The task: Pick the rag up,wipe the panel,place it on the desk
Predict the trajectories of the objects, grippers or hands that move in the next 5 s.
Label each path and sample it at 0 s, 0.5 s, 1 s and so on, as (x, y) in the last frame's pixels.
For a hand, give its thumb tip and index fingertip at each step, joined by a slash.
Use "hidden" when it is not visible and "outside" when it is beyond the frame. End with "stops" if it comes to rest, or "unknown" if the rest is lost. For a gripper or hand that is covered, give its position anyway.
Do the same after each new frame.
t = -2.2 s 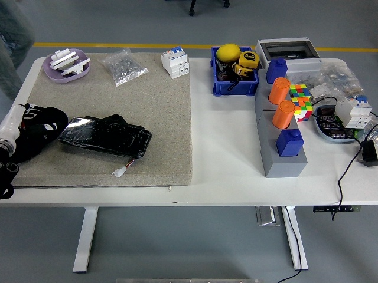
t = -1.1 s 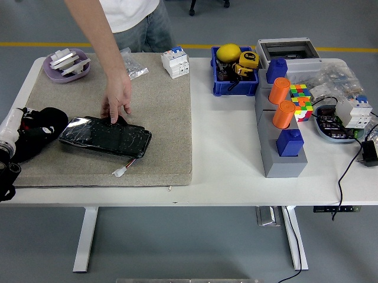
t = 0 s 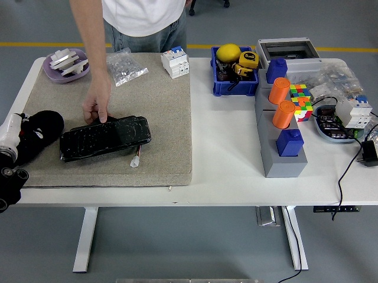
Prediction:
black rag: (35, 137) (38, 120) (60, 130) (87, 131) (118, 134) (122, 135) (104, 134) (76, 135) (57, 138) (84, 136) (120, 137)
white and black robot hand: (48, 133)/(34, 120) (50, 118)/(37, 100) (71, 127)/(60, 110) (98, 130)/(89, 111) (130, 134)/(122, 114) (135, 136)/(127, 115) (115, 135)/(106, 114) (86, 135)/(76, 115) (68, 137)/(56, 118) (95, 137)/(85, 117) (133, 138)/(125, 118)

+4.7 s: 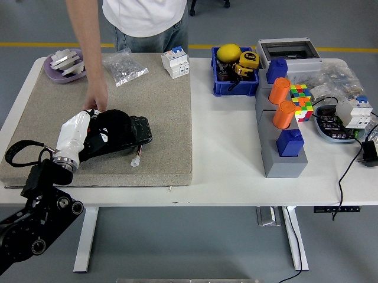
black rag: (100, 134) (133, 139) (122, 136) (99, 136) (68, 139) (53, 144) (94, 135) (135, 134) (129, 133) (105, 134) (77, 136)
white and black robot hand: (112, 136)/(103, 116) (147, 140)/(140, 119) (134, 137)/(126, 117) (110, 137)/(101, 117) (78, 139)/(67, 119) (63, 144)/(51, 125) (106, 136)/(96, 116) (147, 135)/(141, 114) (142, 134)/(135, 114) (115, 136)/(106, 116) (87, 137)/(77, 117)

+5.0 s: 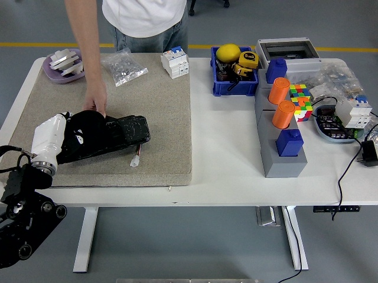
black rag: (77, 136) (50, 140) (43, 123) (38, 131) (37, 134) stops
white and black robot hand: (87, 137)/(77, 117) (61, 139)/(49, 120) (54, 121)/(40, 103) (50, 128)/(36, 109) (49, 131)/(36, 110) (51, 126)/(34, 104) (70, 86)/(46, 64) (94, 75)/(76, 49) (100, 74)/(84, 48) (94, 68)/(78, 43) (91, 65)/(74, 43)
human hand: (102, 120)/(92, 123) (102, 120)/(92, 123) (103, 119)/(92, 122) (116, 48)/(117, 55) (105, 23)/(105, 31) outside outside outside outside outside outside

